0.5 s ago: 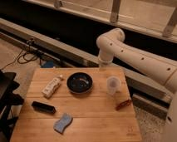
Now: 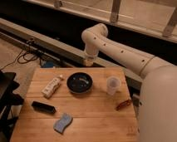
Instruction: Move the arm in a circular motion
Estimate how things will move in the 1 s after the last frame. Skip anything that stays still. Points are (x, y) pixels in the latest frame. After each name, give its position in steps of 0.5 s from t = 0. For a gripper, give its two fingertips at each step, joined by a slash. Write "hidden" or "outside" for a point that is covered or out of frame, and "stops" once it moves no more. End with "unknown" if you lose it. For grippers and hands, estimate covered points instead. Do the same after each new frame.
robot's right gripper: (89, 66)/(89, 65) (92, 65)/(92, 64) (108, 68)/(108, 67)

